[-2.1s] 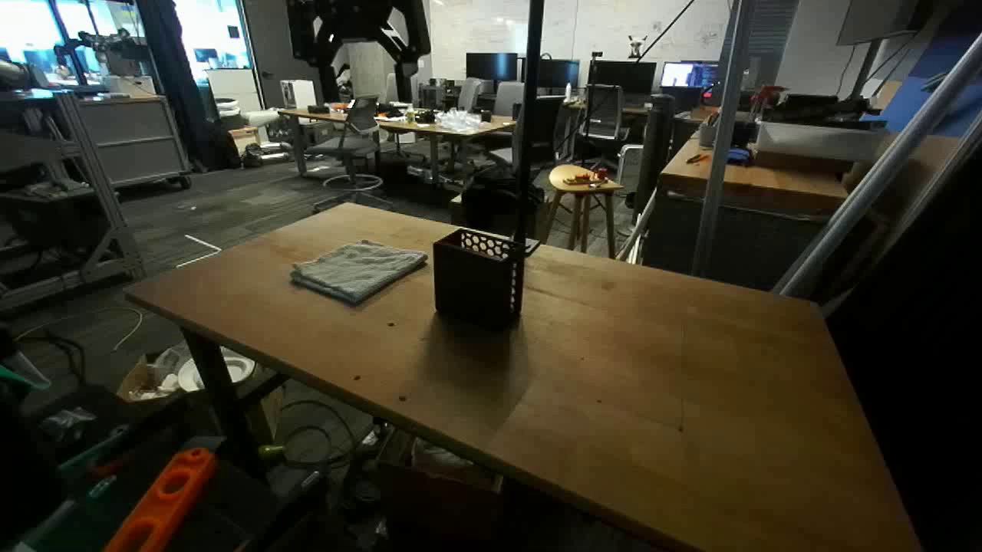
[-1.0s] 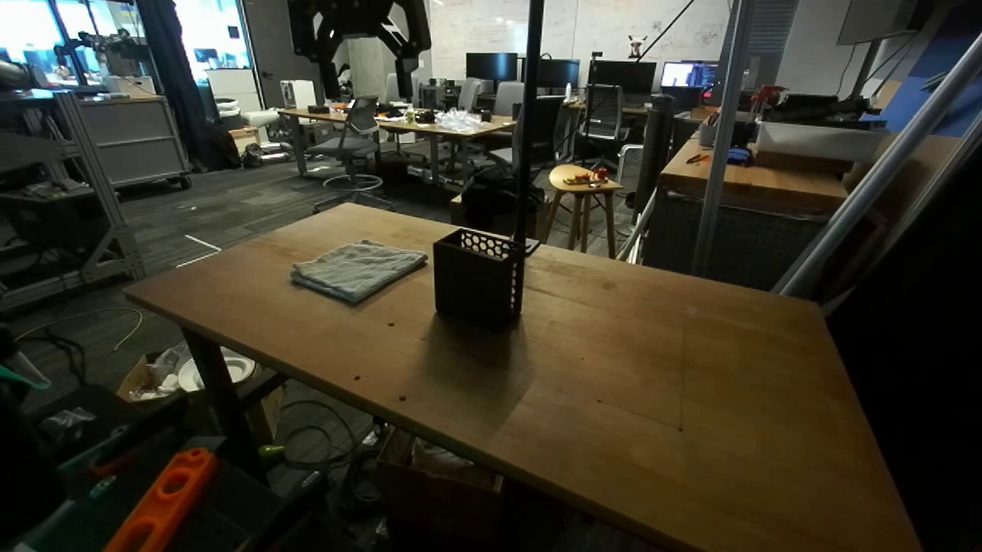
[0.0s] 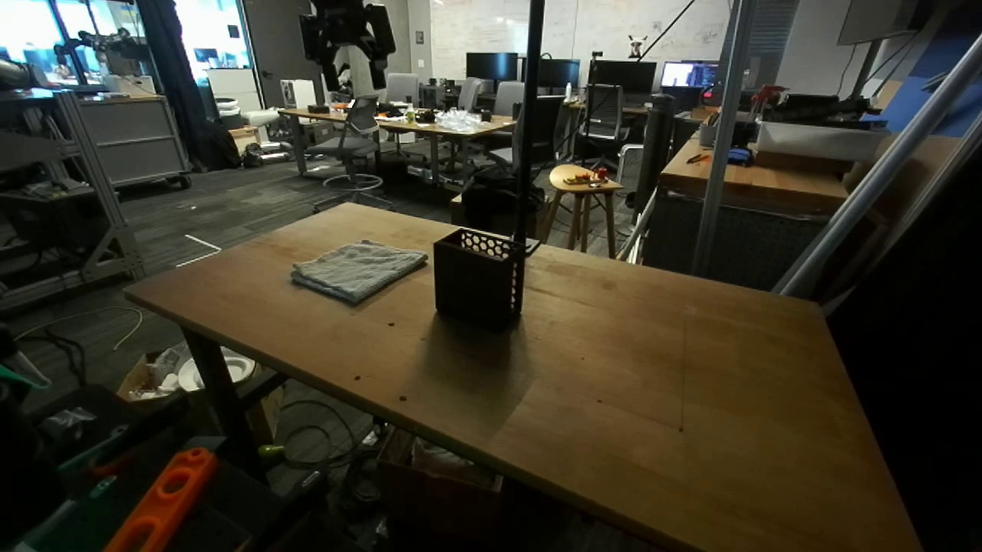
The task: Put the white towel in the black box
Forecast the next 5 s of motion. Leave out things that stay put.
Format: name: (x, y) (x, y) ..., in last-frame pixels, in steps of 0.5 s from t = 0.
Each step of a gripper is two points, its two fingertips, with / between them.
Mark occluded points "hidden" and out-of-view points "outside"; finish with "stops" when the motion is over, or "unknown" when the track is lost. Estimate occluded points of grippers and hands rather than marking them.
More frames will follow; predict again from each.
gripper: (381, 89)/(338, 92) (391, 95)/(350, 101) (388, 130)/(348, 135) (389, 168)/(349, 171) (387, 193)/(348, 196) (385, 209)/(346, 210) (376, 235)/(337, 234) (372, 259)/(333, 256) (368, 277)/(330, 270) (352, 278)/(326, 272) (337, 278)/(330, 276)

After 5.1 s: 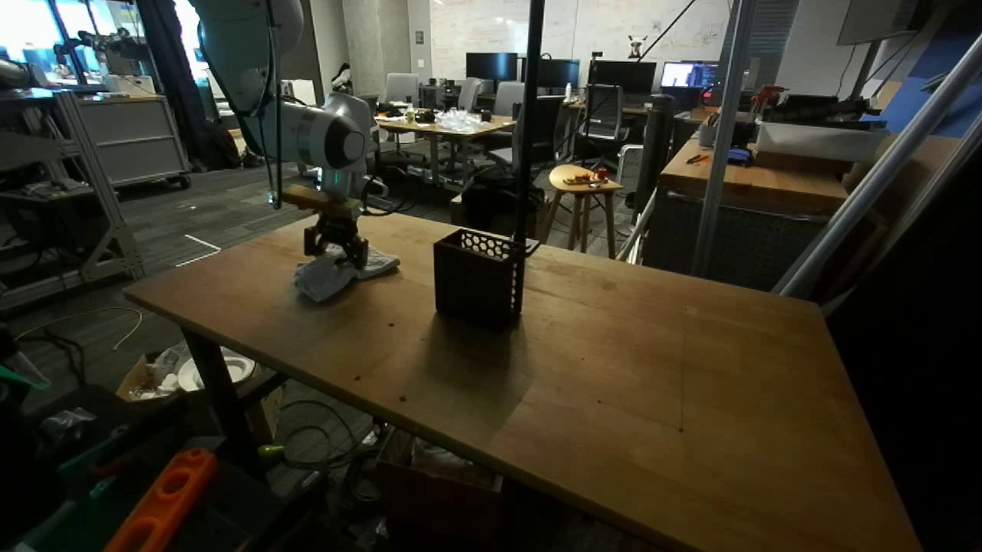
white towel: (341, 271) (349, 254) (386, 228) (425, 201) (459, 186) (477, 204) (491, 221) (483, 233) stops
gripper: (335, 277)/(332, 277) (341, 256)/(341, 256) (363, 210)/(363, 210) (414, 180)/(414, 180) (461, 188)/(461, 188) (485, 205)/(485, 205) (488, 224)/(488, 224) (475, 237)/(474, 237) (467, 248)/(467, 248) stops

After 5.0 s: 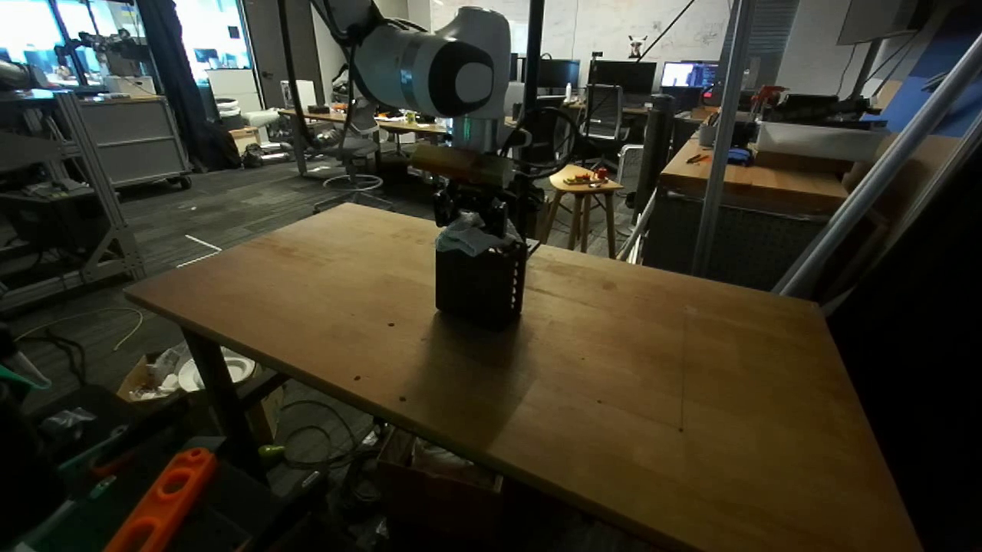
gripper: (467, 250)/(467, 250) (485, 259)/(485, 259) (481, 258)/(481, 258) (477, 257)/(476, 257) (485, 265)/(457, 259) (493, 266)/(444, 256) (488, 256)/(457, 250) (489, 238)/(464, 235) (498, 232)/(451, 226) (520, 214)/(471, 212) (523, 180)/(492, 181)

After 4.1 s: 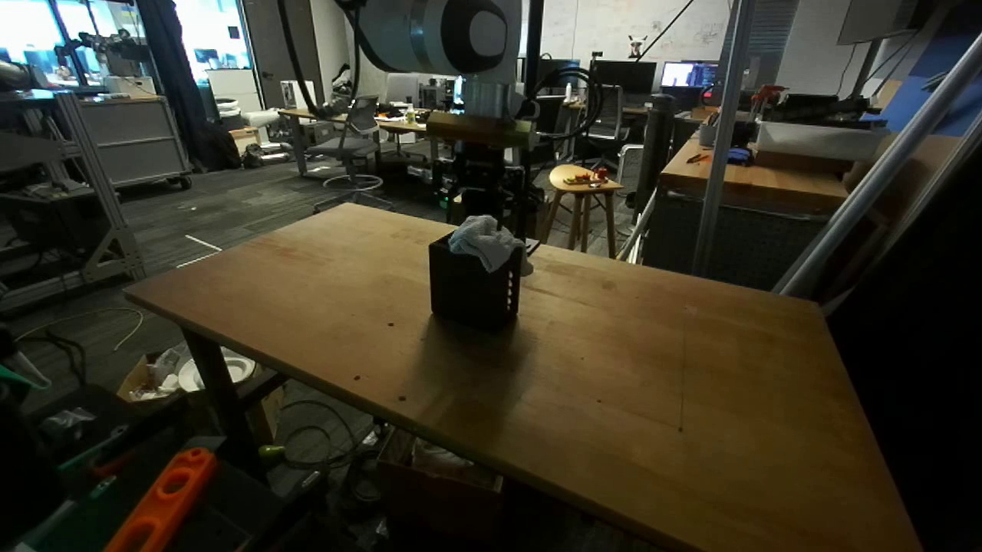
white towel: (486, 244) (486, 244) (486, 244) (486, 244) (487, 243) (488, 242) (487, 241) (476, 243) (466, 244) (463, 245) (475, 245)
gripper: (498, 231)/(452, 225) (531, 200)/(480, 200) (514, 180)/(491, 181) (494, 188)/(493, 188) (488, 203)/(487, 203) (473, 228)/(473, 228) (463, 248)/(462, 248) (453, 259)/(453, 259) (434, 264)/(433, 264) (433, 265)/(433, 265) (450, 262)/(450, 262)

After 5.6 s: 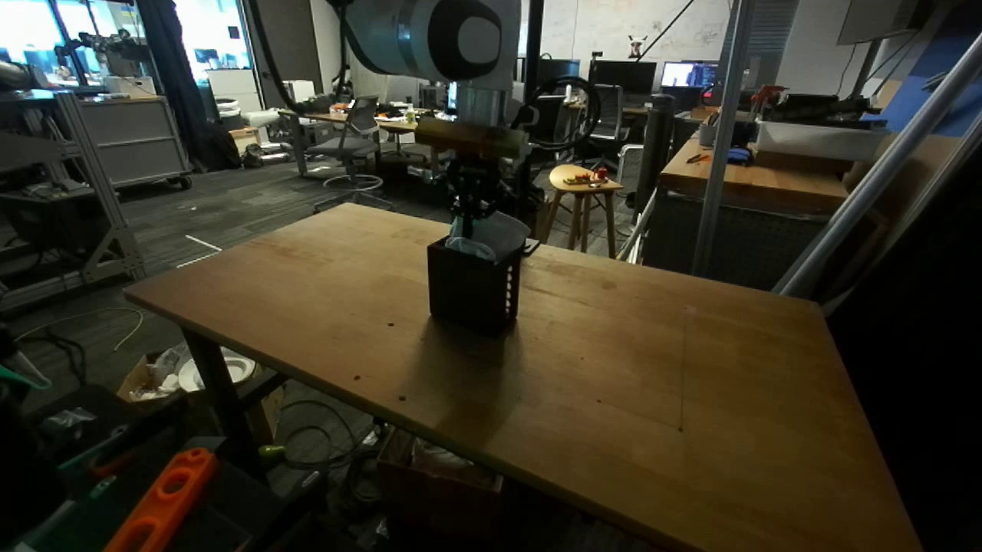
white towel: (485, 245) (485, 246) (483, 250) (471, 253) (458, 256) (454, 249) stops
black perforated box: (474, 282) (474, 282) (474, 282) (465, 280) (455, 277) stops
gripper: (468, 241)/(468, 241) (477, 239)/(476, 239) (470, 260)/(470, 260) (457, 279)/(456, 279) (440, 285)/(440, 285) (452, 259)/(451, 259) (466, 207)/(465, 207) (457, 177)/(455, 177) (432, 177)/(431, 177) (433, 190)/(417, 190) (448, 192)/(406, 191)

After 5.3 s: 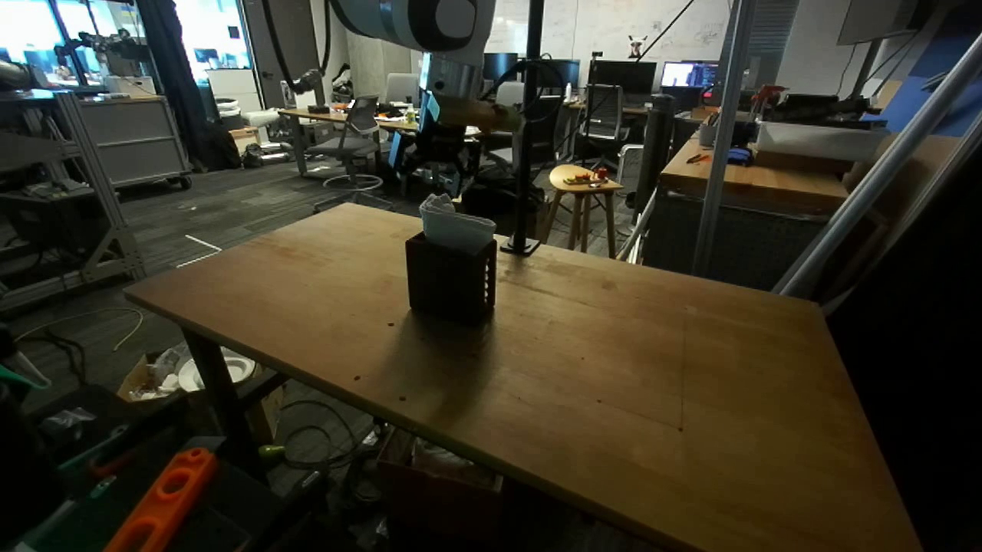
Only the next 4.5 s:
white towel: (456, 242) (456, 243) (454, 250) (454, 252) (453, 255) stops
gripper: (453, 199)/(408, 198) (454, 209)/(409, 208) (440, 222)/(417, 221) (428, 228)/(426, 228) (426, 229)/(425, 229) (427, 236)/(425, 236) (423, 242)/(422, 242) (414, 252)/(413, 252) (414, 254)/(412, 254) (424, 249)/(422, 248)

